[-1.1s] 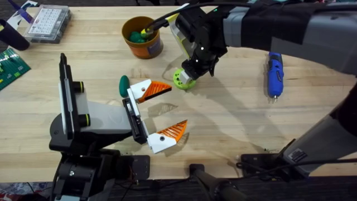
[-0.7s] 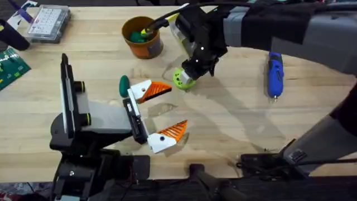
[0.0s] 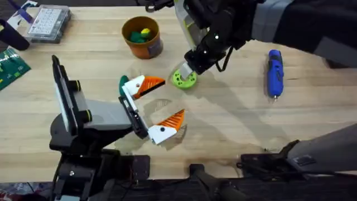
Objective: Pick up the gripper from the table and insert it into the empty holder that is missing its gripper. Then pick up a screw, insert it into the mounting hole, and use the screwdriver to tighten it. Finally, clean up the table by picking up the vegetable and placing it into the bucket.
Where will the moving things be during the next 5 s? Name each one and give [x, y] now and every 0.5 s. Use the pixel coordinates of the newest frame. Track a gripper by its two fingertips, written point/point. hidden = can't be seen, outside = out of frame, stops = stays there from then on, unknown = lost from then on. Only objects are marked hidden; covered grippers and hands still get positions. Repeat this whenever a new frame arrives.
left gripper: [165, 82]/[185, 109] [160, 78]/[181, 102] stops
right gripper: [182, 75]/[188, 68] [171, 79]/[177, 71] [169, 79]/[176, 72] [169, 81]/[176, 73] [168, 81]/[175, 73] [169, 82]/[176, 75] [171, 83]/[177, 75] [172, 82]/[178, 75] [172, 78]/[178, 71] [170, 78]/[176, 71] [169, 83]/[176, 75]

